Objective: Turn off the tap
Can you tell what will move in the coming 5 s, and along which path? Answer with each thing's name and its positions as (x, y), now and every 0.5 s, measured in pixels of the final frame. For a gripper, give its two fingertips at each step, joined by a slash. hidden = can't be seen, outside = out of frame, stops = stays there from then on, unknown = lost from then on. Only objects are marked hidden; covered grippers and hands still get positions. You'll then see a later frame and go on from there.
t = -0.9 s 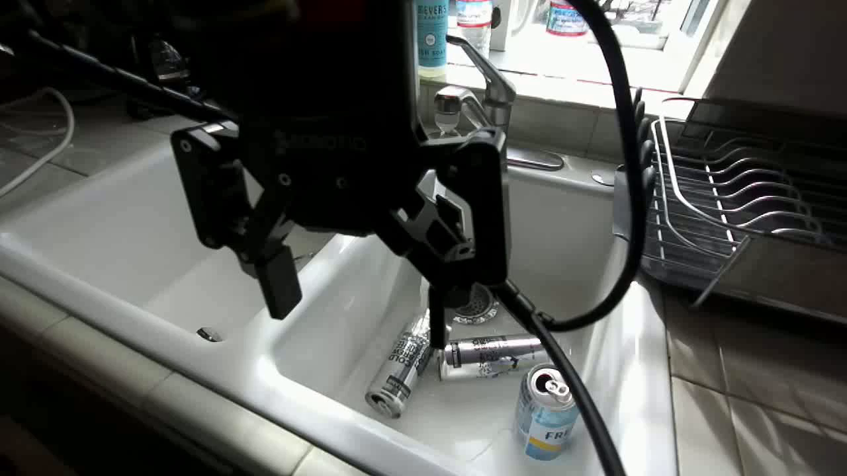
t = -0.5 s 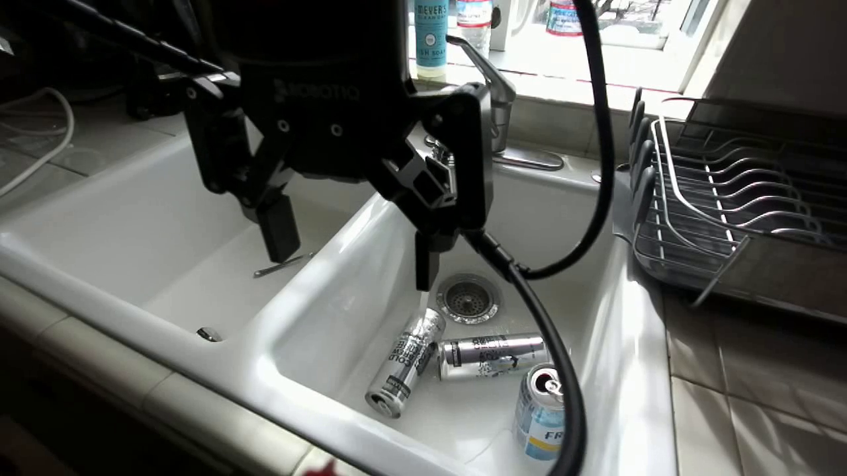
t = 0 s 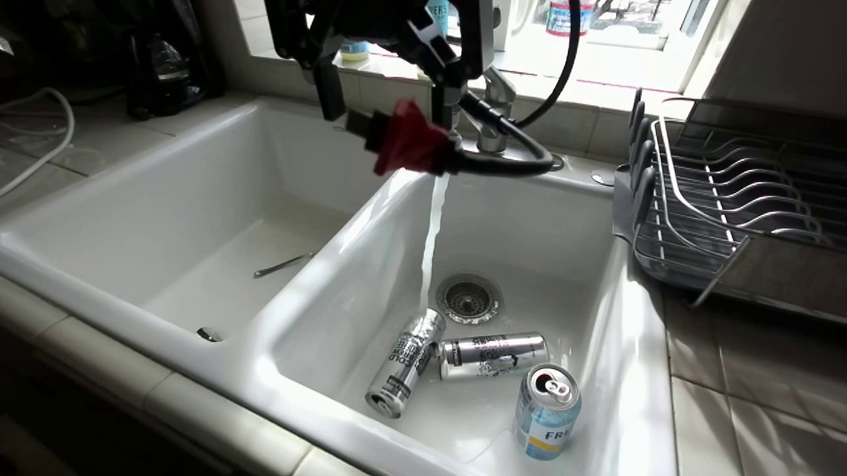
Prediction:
black two-finger robot gripper: (333, 116)/(442, 128) (413, 53)/(505, 61) (428, 47)/(509, 56) (443, 28)/(510, 38) (456, 19)/(514, 28) (464, 28)/(516, 36) (461, 44)/(511, 50) (456, 55)/(507, 61) (449, 66)/(500, 73) (459, 33)/(512, 40) outside

